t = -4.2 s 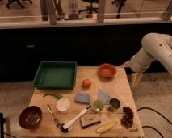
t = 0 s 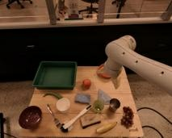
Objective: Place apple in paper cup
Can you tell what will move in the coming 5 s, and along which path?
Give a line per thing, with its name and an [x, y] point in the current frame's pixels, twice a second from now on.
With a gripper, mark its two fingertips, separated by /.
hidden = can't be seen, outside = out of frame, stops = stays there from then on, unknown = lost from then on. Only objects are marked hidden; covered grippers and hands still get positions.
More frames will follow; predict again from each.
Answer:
robot's right gripper: [115, 89]/[99, 75] [112, 88]/[95, 75] [109, 86]/[92, 75] [107, 84]/[89, 73] [106, 82]/[88, 73] [105, 81]/[87, 74] [106, 81]/[87, 75] [106, 81]/[88, 76] [106, 81]/[87, 78] [104, 80]/[86, 79] [103, 80]/[85, 80]

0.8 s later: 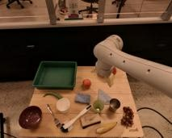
robot's right gripper: [109, 87]/[93, 75] [108, 85]/[90, 74] [106, 82]/[89, 73] [105, 81]/[87, 73] [106, 81]/[87, 74] [106, 81]/[87, 76] [106, 81]/[87, 77] [105, 80]/[87, 79] [104, 80]/[86, 80] [102, 80]/[84, 81] [100, 79]/[82, 81]

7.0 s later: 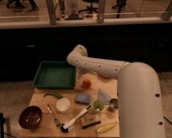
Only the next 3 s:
red apple: [87, 84] [87, 84] [87, 84] [87, 82] [88, 80] [89, 78] [89, 77]
robot's right gripper: [95, 76]/[79, 80] [96, 79]/[80, 82] [97, 82]/[81, 83] [95, 84]/[82, 85] [89, 86]/[85, 86] [88, 83]/[87, 83] [88, 79]/[87, 79]

